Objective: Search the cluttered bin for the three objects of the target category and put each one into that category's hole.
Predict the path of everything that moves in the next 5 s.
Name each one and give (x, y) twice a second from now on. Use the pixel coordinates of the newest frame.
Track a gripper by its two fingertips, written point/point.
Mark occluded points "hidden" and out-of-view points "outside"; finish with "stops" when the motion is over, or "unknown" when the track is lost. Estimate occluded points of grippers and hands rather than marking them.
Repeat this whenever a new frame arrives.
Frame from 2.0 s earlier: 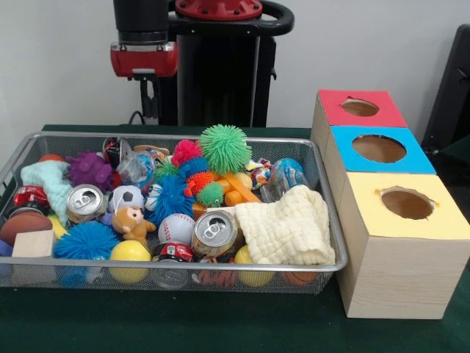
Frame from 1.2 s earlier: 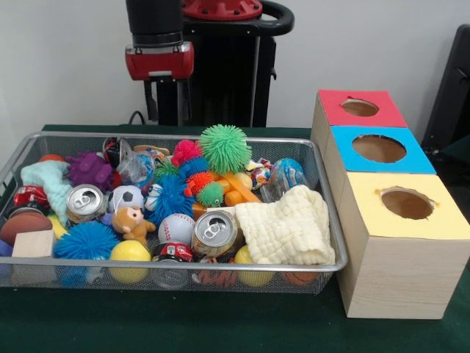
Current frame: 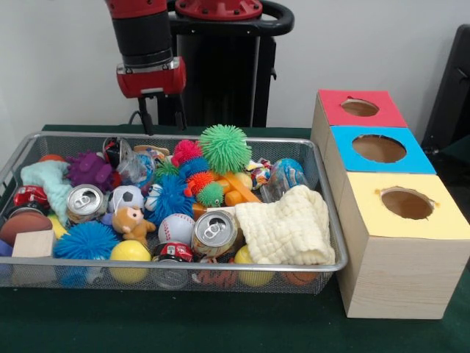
crushed clear plastic bottle with blue label: (135, 166) (135, 166) (135, 167) (134, 169) (132, 174) (126, 176) (124, 171) (125, 175) (123, 179) stops
multicolored patterned cloth: (152, 158) (152, 158) (152, 158) (152, 159) (152, 161) (150, 163) (146, 161) (142, 158) (141, 159) (142, 160) (147, 171)
gripper: (178, 131)/(154, 134) (164, 135)/(140, 138) (157, 143)/(132, 146) (170, 155)/(145, 158) (172, 168)/(148, 171) (173, 178)/(149, 182) (167, 163)/(145, 167) (150, 149)/(129, 153) (146, 144)/(125, 148) (153, 148)/(132, 152) (163, 165)/(140, 170)

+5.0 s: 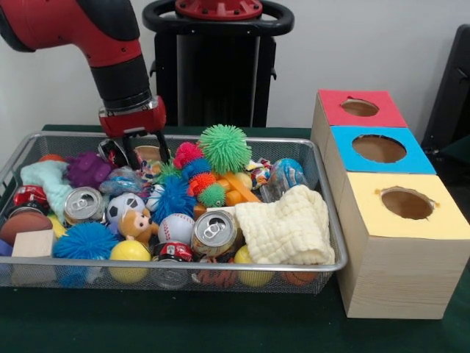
crushed clear plastic bottle with blue label: (121, 182) (113, 186) (95, 187) (77, 189) (66, 191) (59, 193) stops
multicolored patterned cloth: (147, 171) (144, 177) (128, 180) (111, 183) (100, 183) (93, 178) (101, 179) (107, 181) stops
gripper: (163, 165)/(140, 170) (163, 184)/(139, 188) (145, 197)/(122, 200) (132, 200)/(109, 202) (120, 200)/(97, 202) (105, 197)/(82, 198) (102, 178)/(77, 179) (149, 139)/(123, 141) (157, 156)/(132, 159) (131, 157)/(107, 160) (107, 156)/(83, 159)

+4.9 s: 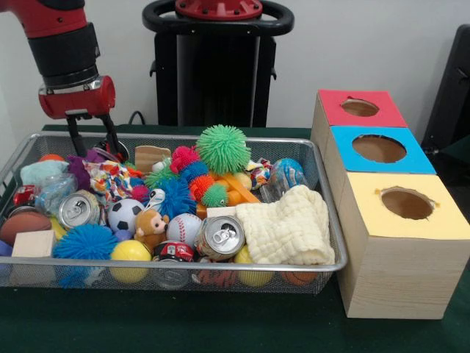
crushed clear plastic bottle with blue label: (56, 193) (56, 193) (55, 194) (56, 194) (56, 194) (56, 194) (59, 199) (61, 204) (60, 201) stops
gripper: (110, 154)/(86, 157) (91, 169)/(65, 172) (72, 189)/(44, 191) (58, 187)/(30, 189) (52, 176)/(24, 178) (73, 179)/(45, 181) (88, 183)/(62, 185) (94, 187)/(69, 190) (89, 183)/(64, 186) (74, 179)/(50, 182) (61, 185)/(37, 187)

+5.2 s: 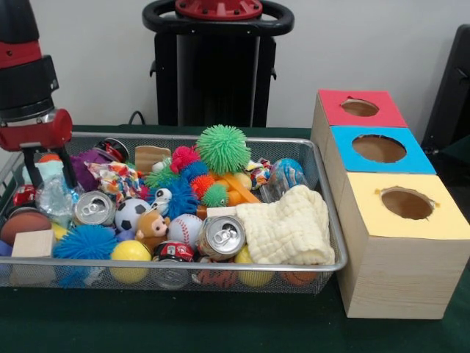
crushed clear plastic bottle with blue label: (58, 200) (73, 201) (79, 203) (88, 180) (109, 138) (106, 113) (121, 107) (187, 122) (213, 143) (209, 143) (280, 126)
multicolored patterned cloth: (117, 181) (126, 174) stops
gripper: (68, 189)/(44, 192) (66, 194)/(61, 195) (71, 195)/(71, 195) (75, 177)/(75, 177) (106, 125)/(105, 125) (101, 99)/(100, 99) (117, 91)/(117, 92) (185, 109)/(185, 109) (211, 129)/(211, 129) (207, 128)/(207, 128) (278, 107)/(277, 107)

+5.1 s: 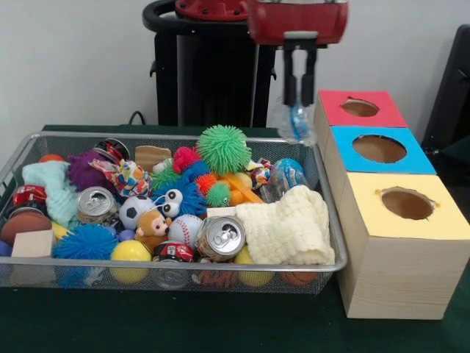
crushed clear plastic bottle with blue label: (295, 123) (360, 125) (366, 135) (338, 141) (320, 140) (315, 134) (301, 120) (319, 104) (343, 97) (370, 95) (387, 100)
gripper: (298, 105)/(298, 105) (375, 108)/(375, 108) (375, 121)/(374, 122) (342, 128)/(342, 128) (321, 126)/(320, 125) (322, 120)/(322, 120) (306, 105)/(305, 105) (322, 92)/(322, 92) (347, 83)/(347, 83) (376, 81)/(376, 81) (395, 91)/(394, 91)

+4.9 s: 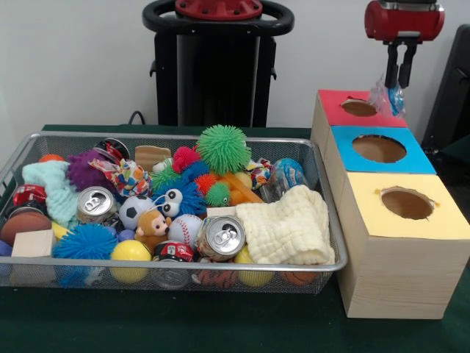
crushed clear plastic bottle with blue label: (387, 98) (389, 110) (365, 115) (361, 122) (371, 128) hidden hidden hidden hidden hidden hidden
gripper: (392, 87)/(392, 87) (393, 97)/(393, 97) (366, 101)/(366, 101) (362, 107)/(361, 107) (377, 117)/(376, 117) (373, 149)/(373, 149) (376, 183)/(356, 184) (378, 177)/(354, 178) (381, 129)/(356, 130) (389, 74)/(362, 75) (395, 64)/(369, 66)

